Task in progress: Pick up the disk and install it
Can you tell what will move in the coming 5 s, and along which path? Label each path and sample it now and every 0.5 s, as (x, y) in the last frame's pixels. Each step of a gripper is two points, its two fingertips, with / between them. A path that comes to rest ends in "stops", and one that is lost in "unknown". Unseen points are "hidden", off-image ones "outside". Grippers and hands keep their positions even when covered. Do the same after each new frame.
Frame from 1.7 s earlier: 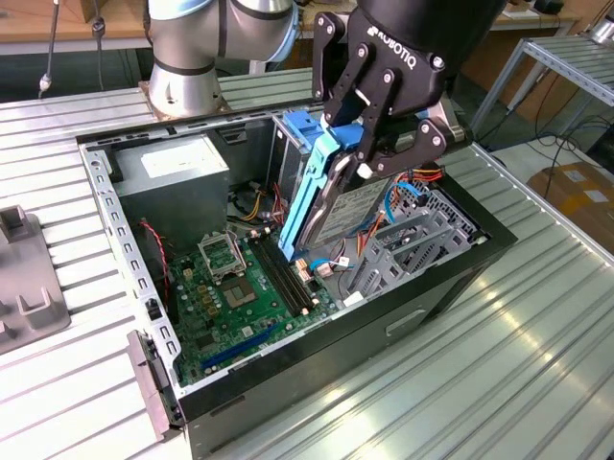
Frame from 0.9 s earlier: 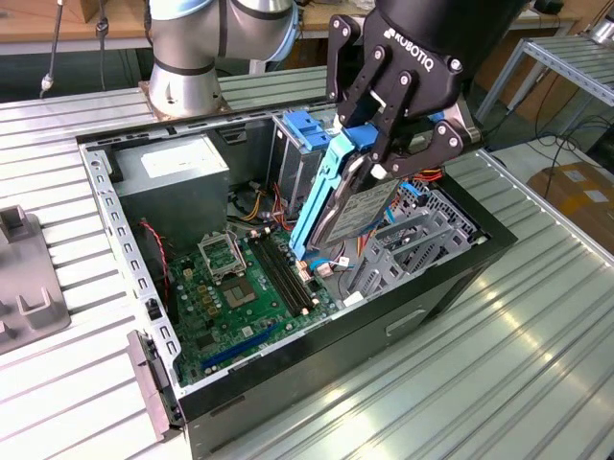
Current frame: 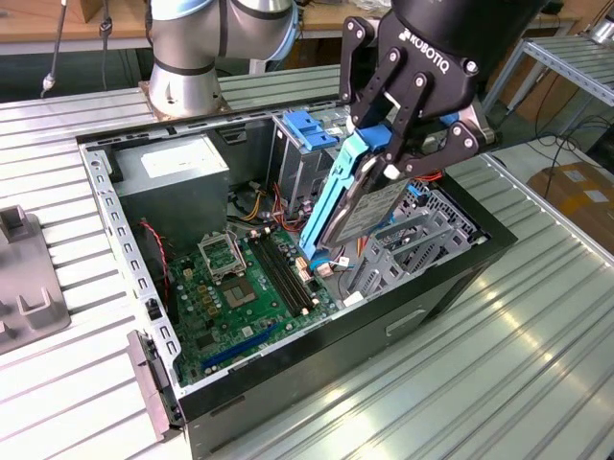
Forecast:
hard disk in blue caddy: (376, 185) (382, 186) (389, 187) (395, 188) (400, 190) (405, 193) (412, 196) (419, 198) (426, 198) (433, 198) (440, 198)
gripper: (352, 158)/(371, 182) (358, 159)/(377, 183) (363, 159)/(382, 183) (370, 161)/(389, 185) (375, 162)/(394, 186) (380, 166)/(400, 189) (386, 169)/(406, 193) (394, 171)/(414, 196) (402, 172)/(422, 196) (408, 172)/(428, 196) (415, 171)/(435, 195)

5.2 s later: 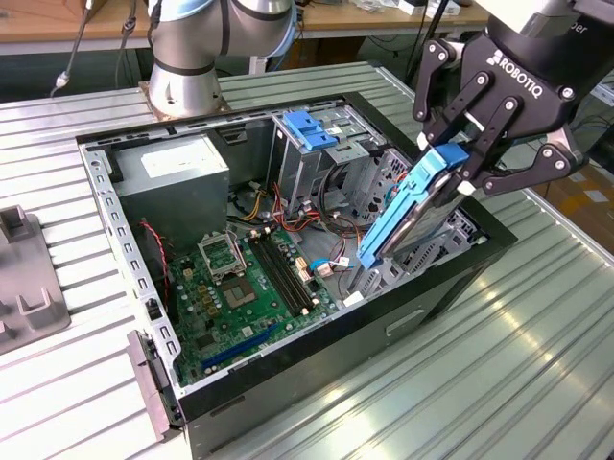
hard disk in blue caddy: (442, 198) (448, 196) (454, 194) (459, 192) (461, 189) (462, 186) (464, 183) (466, 180) (464, 181) stops
gripper: (418, 171)/(438, 194) (425, 170)/(445, 193) (431, 168)/(451, 191) (436, 166)/(456, 189) (444, 164)/(464, 186) (451, 162)/(471, 183) (452, 159)/(471, 180) (445, 154)/(464, 175) (447, 155)/(465, 176) (444, 156)/(462, 177) (441, 158)/(459, 179)

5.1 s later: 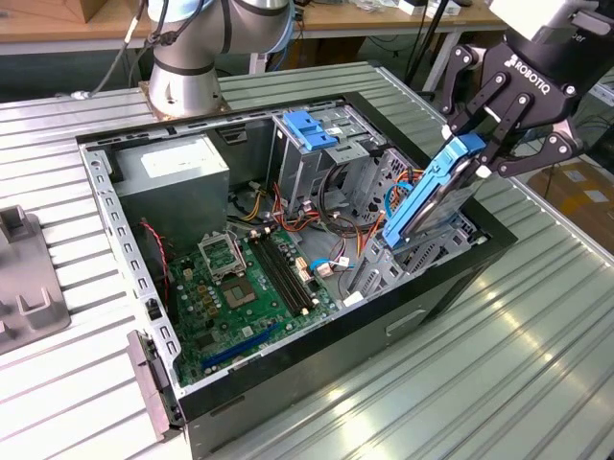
hard disk in blue caddy: (460, 183) (459, 184) (457, 185) (454, 187) (453, 190) (449, 195) (445, 200) (441, 204) (440, 207) (437, 210) (436, 212)
gripper: (441, 159)/(459, 179) (439, 159)/(456, 180) (437, 160)/(454, 180) (436, 163)/(453, 183) (434, 167)/(451, 187) (430, 173)/(447, 193) (428, 178)/(444, 197) (426, 181)/(442, 201) (424, 185)/(440, 204) (422, 187)/(438, 207) (421, 190)/(436, 209)

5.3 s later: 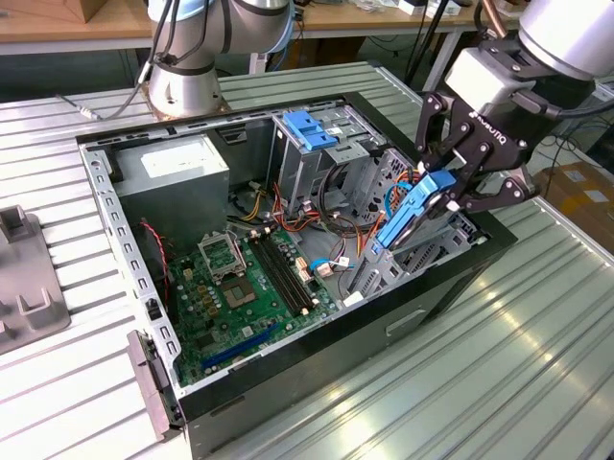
hard disk in blue caddy: (436, 213) (435, 214) (434, 215) (432, 216) (430, 218) (429, 219) (428, 219) (428, 219) (428, 219) (425, 221) (417, 228)
gripper: (420, 192)/(435, 211) (419, 193)/(434, 213) (418, 195)/(433, 214) (417, 196)/(432, 216) (416, 198)/(431, 217) (415, 200)/(430, 219) (415, 200)/(430, 219) (413, 197)/(432, 221) (413, 197)/(432, 221) (416, 189)/(435, 213) (419, 177)/(438, 202)

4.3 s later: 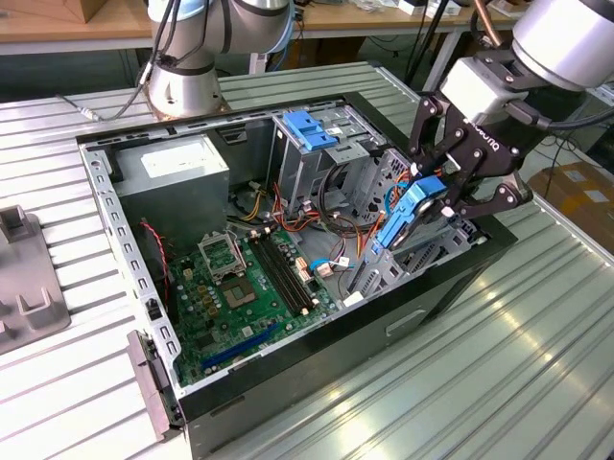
hard disk in blue caddy: (428, 218) (420, 225) (410, 236) (396, 253) stops
gripper: (414, 193)/(433, 217) (417, 182)/(437, 207) (420, 172)/(439, 198) (420, 169)/(439, 195) (420, 168)/(439, 194) (427, 173)/(437, 188) (437, 179)/(438, 179) (448, 176)/(448, 176) (458, 172)/(458, 172) (475, 158)/(475, 158) (475, 157)/(475, 157)

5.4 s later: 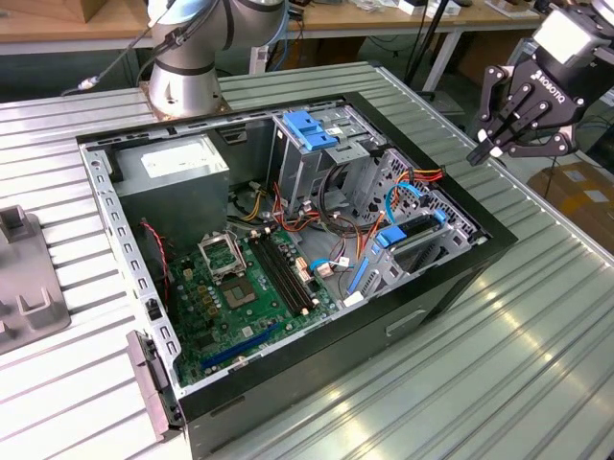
gripper: (476, 157)/(476, 157) (476, 156)/(477, 158) (471, 148)/(484, 165) (471, 149)/(487, 169) (469, 154)/(486, 173) (461, 158)/(479, 177) (458, 160)/(476, 178) (455, 163)/(474, 181) (450, 165)/(470, 182) (447, 167)/(467, 183) (442, 166)/(462, 182)

